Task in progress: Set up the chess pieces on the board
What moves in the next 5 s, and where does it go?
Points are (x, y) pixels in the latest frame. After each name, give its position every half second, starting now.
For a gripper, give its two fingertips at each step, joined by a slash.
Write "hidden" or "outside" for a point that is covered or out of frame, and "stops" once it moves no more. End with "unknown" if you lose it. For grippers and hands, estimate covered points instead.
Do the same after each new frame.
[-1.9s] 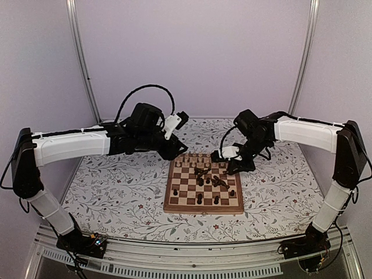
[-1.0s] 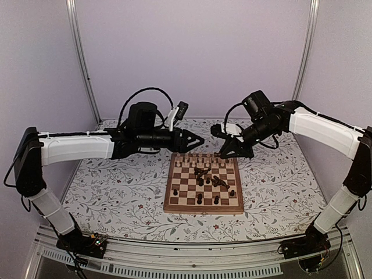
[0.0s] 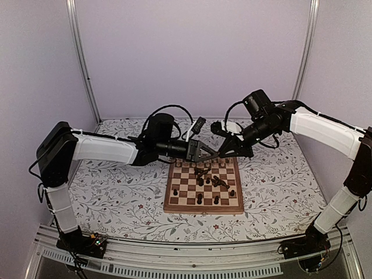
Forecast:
dark chess knight: (219, 155) (218, 153) (222, 144) (233, 131) (236, 129) (236, 130) (237, 132) (236, 133) (235, 133) (226, 166) (223, 195)
robot's left gripper: (215, 156)/(217, 156) (217, 156)/(218, 156) (216, 146)/(218, 147) (230, 130)/(232, 132) (233, 134)/(235, 136) (232, 134)/(235, 136) (233, 135)/(235, 137) (233, 136)/(236, 138) (213, 127)/(223, 137) (167, 111)/(180, 118) (166, 108)/(179, 115)
robot's right gripper: (220, 156)/(219, 153) (224, 153)/(224, 144) (241, 132)/(240, 129) (239, 128)/(236, 129) (242, 129)/(238, 131) (245, 128)/(240, 131) (242, 128)/(239, 130) (237, 132)/(236, 132) (238, 129)/(238, 129) (221, 178)/(221, 176) (223, 194)/(223, 192)

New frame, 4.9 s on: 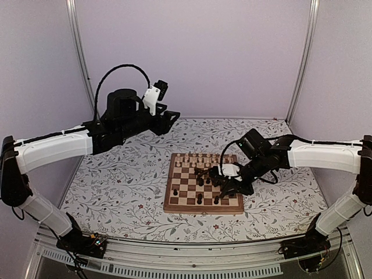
dark chess bishop: (201, 182) (201, 182) (201, 182) (201, 182) (201, 182) (201, 182) (201, 181) (192, 190) (188, 198) stops
robot's left gripper: (166, 108)/(179, 115) (167, 108)/(179, 115) (167, 108)/(180, 116) (168, 110)/(180, 116) (167, 126)/(178, 132) (156, 132)/(168, 136) (158, 132)/(170, 137) (159, 132)/(170, 137) (157, 130)/(169, 135) stops
robot's right gripper: (223, 193)/(222, 192) (226, 199)/(225, 197) (225, 199)/(224, 197) (223, 189)/(223, 180) (211, 166)/(212, 157) (201, 182)/(201, 174) (201, 180)/(201, 177) (193, 187)/(192, 184) (188, 197)/(188, 194) (189, 199)/(189, 195) (189, 199)/(188, 192)

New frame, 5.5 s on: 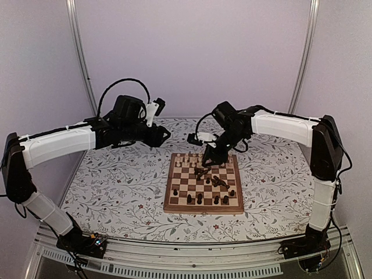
dark chess pawn: (199, 177) (199, 177) (199, 177) (195, 182) (191, 188) (185, 189) (183, 191) stops
robot's right gripper: (203, 167)/(204, 161) (202, 171)/(203, 164) (198, 180)/(199, 173) (196, 179)/(196, 177) (190, 187)/(190, 185) (182, 184)/(182, 183) (182, 191)/(182, 189) (182, 193)/(182, 190) (184, 191)/(183, 185) (194, 169)/(196, 163) (195, 173)/(196, 168)

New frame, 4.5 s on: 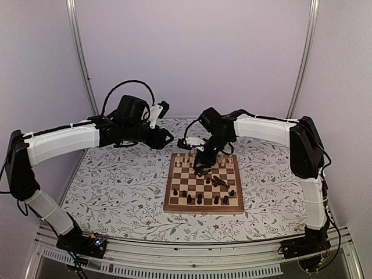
dark chess pawn: (197, 173) (197, 173) (196, 174) (192, 181) (192, 187) (192, 191) stops
robot's left gripper: (162, 133)/(172, 139) (162, 134)/(173, 139) (162, 135)/(173, 140) (163, 135)/(173, 141) (163, 136)/(173, 142) (163, 136)/(174, 142) (163, 137)/(174, 143) (164, 138)/(175, 144) stops
robot's right gripper: (194, 170)/(195, 164) (195, 173)/(196, 168) (194, 173)/(195, 172) (188, 179)/(188, 178) (190, 187)/(190, 185) (190, 191)/(190, 189) (190, 193)/(190, 190) (190, 195)/(190, 189) (199, 179)/(199, 173) (206, 178)/(207, 172) (206, 178)/(207, 172)

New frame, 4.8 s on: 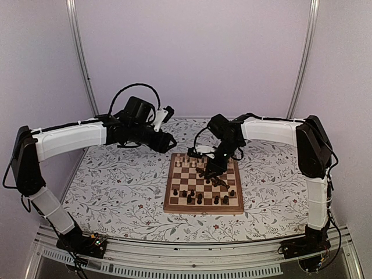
dark chess pawn: (208, 181) (208, 181) (208, 181) (207, 184) (203, 189) (200, 194) stops
robot's left gripper: (164, 138)/(176, 145) (164, 140)/(176, 146) (165, 140)/(177, 147) (165, 141)/(177, 148) (165, 142)/(177, 149) (166, 142)/(178, 149) (166, 143)/(178, 150) (166, 143)/(178, 151) (167, 144)/(179, 151) stops
robot's right gripper: (206, 178)/(207, 172) (206, 178)/(207, 171) (207, 180)/(208, 175) (205, 182)/(205, 180) (199, 189)/(199, 188) (197, 194)/(197, 190) (204, 180)/(204, 174) (224, 182)/(225, 176) (225, 183)/(226, 176) (226, 188)/(227, 181) (225, 185)/(226, 182)

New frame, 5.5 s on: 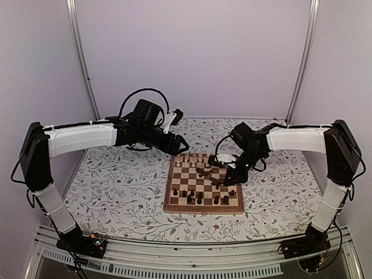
tall dark chess piece: (217, 180) (216, 178) (215, 176) (215, 176) (213, 173) (208, 167) (202, 173) (200, 172) (197, 169) (197, 171) (210, 181)
small dark chess piece: (216, 185) (216, 183) (216, 180) (215, 179) (213, 176) (207, 169) (201, 177) (198, 182) (198, 182) (198, 182) hidden
robot's left gripper: (176, 143)/(188, 148) (191, 156)/(200, 157) (202, 168)/(209, 167) (210, 175)/(214, 174) (211, 173)/(212, 173) (206, 163)/(207, 163) (197, 171)/(198, 171) (198, 171)/(199, 171) (192, 168)/(194, 169) (194, 171)/(196, 173) (208, 185)/(210, 187)
robot's right gripper: (225, 184)/(226, 182) (223, 183)/(223, 181) (223, 179)/(223, 177) (222, 179)/(223, 177) (223, 179)/(223, 177) (223, 180)/(223, 178) (223, 184)/(224, 180) (222, 186)/(223, 179) (222, 181)/(223, 173) (234, 167)/(238, 158) (241, 161)/(245, 151)

